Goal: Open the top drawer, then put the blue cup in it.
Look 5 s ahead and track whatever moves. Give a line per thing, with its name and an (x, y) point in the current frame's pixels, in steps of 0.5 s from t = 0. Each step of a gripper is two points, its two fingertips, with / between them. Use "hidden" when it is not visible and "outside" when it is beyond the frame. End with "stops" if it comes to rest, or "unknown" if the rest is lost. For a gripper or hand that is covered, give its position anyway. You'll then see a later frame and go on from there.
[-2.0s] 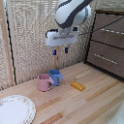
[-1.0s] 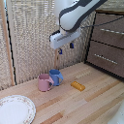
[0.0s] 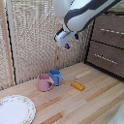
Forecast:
brown fabric drawer: (110, 31) (110, 31) (110, 31) (110, 31) (110, 31) (110, 31) (110, 31) (110, 31) (110, 31) (107, 33) (104, 35)
gripper: (76, 39)/(68, 47) (80, 36)/(73, 45) (83, 33)/(77, 43) (91, 32)/(87, 43) (102, 29)/(98, 41) (114, 25)/(110, 36) (117, 27)/(113, 38) (117, 30)/(113, 39) (115, 31)/(114, 34) (108, 35)/(108, 36) (100, 38)/(99, 39)

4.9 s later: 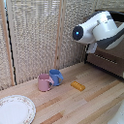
gripper: (102, 37)/(101, 39) (98, 39)/(98, 40) (95, 38)/(93, 43) (92, 39)/(88, 50) (93, 43)/(88, 54) (92, 48)/(87, 59) (94, 52)/(88, 62) (96, 55)/(88, 65) (92, 58)/(84, 66) (83, 56)/(75, 64) (78, 56)/(70, 63)

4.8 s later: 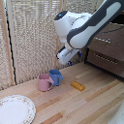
blue cup: (56, 77) (56, 77) (56, 77) (56, 77) (55, 77) (55, 76) (55, 74) (56, 73) (56, 71) (56, 60) (60, 46)
gripper: (80, 56)/(72, 63) (75, 56)/(67, 63) (71, 58)/(63, 63) (67, 62)/(58, 67) (63, 69)/(54, 72) (64, 73)/(55, 76) (63, 73)/(55, 76) (62, 74)/(59, 75) (61, 68)/(60, 68) (61, 58)/(60, 58) (66, 45)/(65, 45)

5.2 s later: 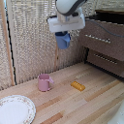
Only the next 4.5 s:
blue cup: (63, 40) (69, 28) (74, 17) (77, 9) (78, 5) hidden (113, 0) (115, 11) hidden hidden
gripper: (69, 39)/(68, 39) (75, 24)/(75, 24) (79, 18)/(79, 18) (81, 10)/(80, 10) outside outside outside outside (118, 21)/(117, 21) (119, 6)/(113, 8)

